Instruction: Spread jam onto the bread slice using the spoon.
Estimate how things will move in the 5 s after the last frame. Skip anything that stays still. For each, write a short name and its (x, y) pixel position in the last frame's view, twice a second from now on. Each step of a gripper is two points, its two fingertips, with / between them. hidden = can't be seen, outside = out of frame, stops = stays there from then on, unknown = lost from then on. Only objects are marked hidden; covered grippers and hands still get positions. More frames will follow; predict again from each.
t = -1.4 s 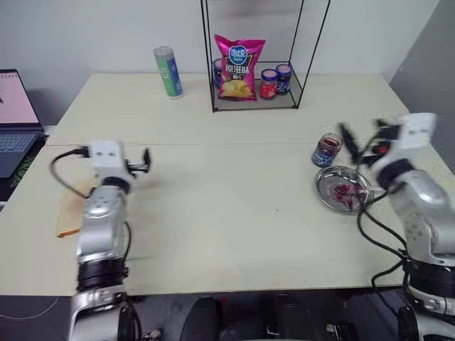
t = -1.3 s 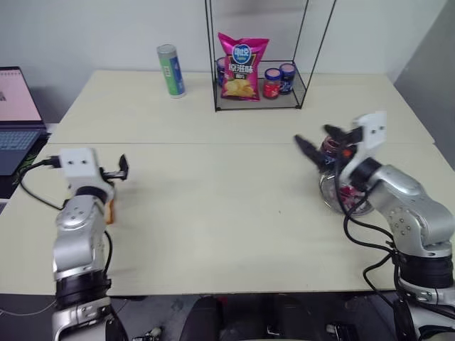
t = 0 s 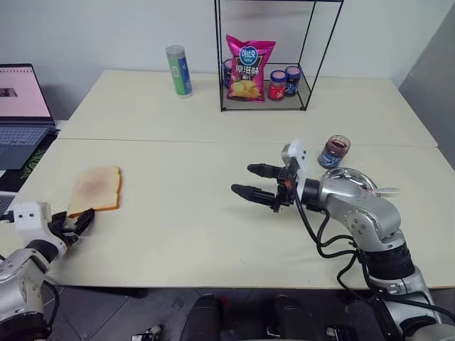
bread slice: (96, 190) (107, 183) (143, 178) (226, 183) (235, 189) (237, 193) (241, 192) (242, 191) (237, 192) stops
metal spoon: (370, 191) (370, 191) (368, 190) (364, 188) (363, 188) (363, 188) (366, 189) (367, 190) (363, 188) stops
left gripper: (89, 211)/(93, 209) (105, 201)/(108, 199) (142, 193)/(145, 191) (219, 200)/(222, 200) (229, 212)/(231, 214) (228, 215)/(232, 222) (230, 199)/(238, 220) (256, 170)/(269, 202) (284, 162)/(298, 193) stops
right gripper: (231, 187)/(247, 168) (234, 182)/(250, 163) (240, 175)/(258, 158) (259, 175)/(280, 159) (268, 185)/(289, 168) (267, 186)/(288, 169) (285, 183)/(307, 172) (340, 181)/(356, 180) (378, 182)/(382, 189) (372, 173)/(377, 188) (371, 169)/(375, 183)

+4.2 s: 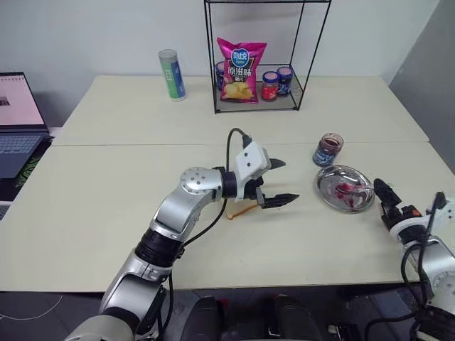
metal spoon: (363, 188) (363, 187) (360, 183) (358, 179) (359, 134) (352, 119) (340, 128) (335, 131) (339, 131) (344, 130) (348, 130)
left gripper: (287, 164)/(300, 195) (284, 165)/(297, 196) (284, 165)/(297, 196) (284, 165)/(297, 196) (281, 142)/(299, 171) (277, 133)/(297, 160) (274, 132)/(294, 159) (272, 132)/(293, 158) stops
right gripper: (375, 180)/(379, 190) (370, 169)/(375, 186) (372, 169)/(375, 180) (373, 166)/(376, 173) (373, 116)/(376, 123) (362, 100)/(366, 106) (345, 110)/(349, 115) (342, 114)/(346, 120) (350, 115)/(353, 121) (357, 116)/(360, 121) (363, 114)/(366, 121)

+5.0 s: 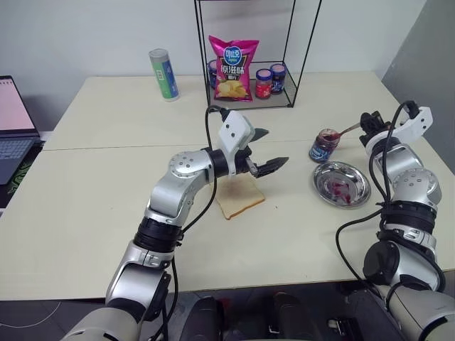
metal spoon: (348, 130) (350, 129) (317, 126) (283, 124) (249, 143) (234, 169) (242, 168) (245, 158) (239, 169) (239, 177) (240, 179)
left gripper: (269, 131)/(289, 158) (269, 131)/(289, 158) (242, 149)/(262, 175) (215, 167)/(235, 192) (193, 188)/(214, 211) (187, 196)/(209, 218) (189, 191)/(211, 213) (190, 190)/(212, 212) stops
right gripper: (363, 114)/(366, 121) (368, 114)/(370, 121) (331, 108)/(334, 116) (295, 102)/(299, 110) (256, 120)/(260, 128) (235, 147)/(239, 153) (241, 148)/(246, 153) (248, 139)/(252, 146) (245, 149)/(249, 156) (246, 157)/(250, 164) (248, 161)/(251, 168)

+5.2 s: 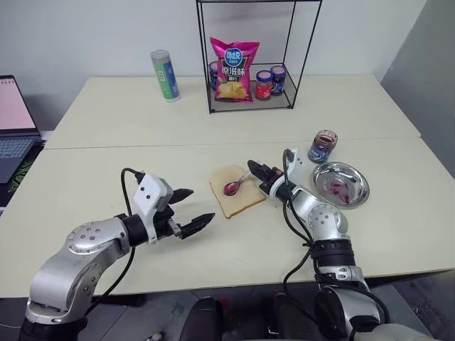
metal spoon: (241, 179) (246, 181) (255, 183) (252, 168) (247, 172) (250, 175) (252, 173) (248, 174) (251, 182) (250, 179) (242, 173)
right gripper: (248, 161)/(252, 168) (255, 163)/(258, 171) (264, 164)/(267, 172) (261, 151)/(264, 158) (257, 156)/(260, 163) (260, 159)/(263, 167) (262, 159)/(265, 166) (258, 160)/(262, 167) (260, 167)/(264, 175) (259, 165)/(263, 173) (251, 158)/(255, 166)

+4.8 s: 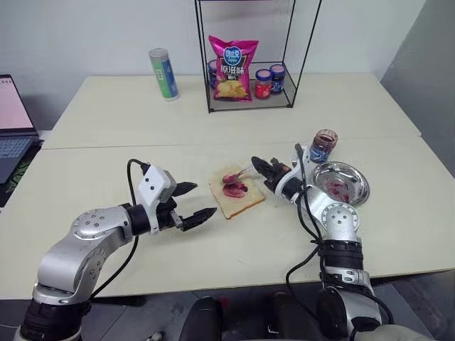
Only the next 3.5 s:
metal spoon: (242, 172) (241, 174) (248, 163) (265, 156) (330, 169) (369, 177) (365, 180) (358, 183)
left gripper: (198, 185)/(218, 208) (197, 184)/(217, 208) (201, 178)/(220, 202) (211, 166)/(229, 193) (265, 162)/(279, 193) (296, 162)/(307, 195) stops
right gripper: (252, 158)/(255, 166) (250, 158)/(253, 166) (258, 144)/(262, 153) (277, 137)/(280, 146) (342, 152)/(345, 161) (383, 163)/(385, 170) (384, 160)/(387, 175) (390, 154)/(395, 178)

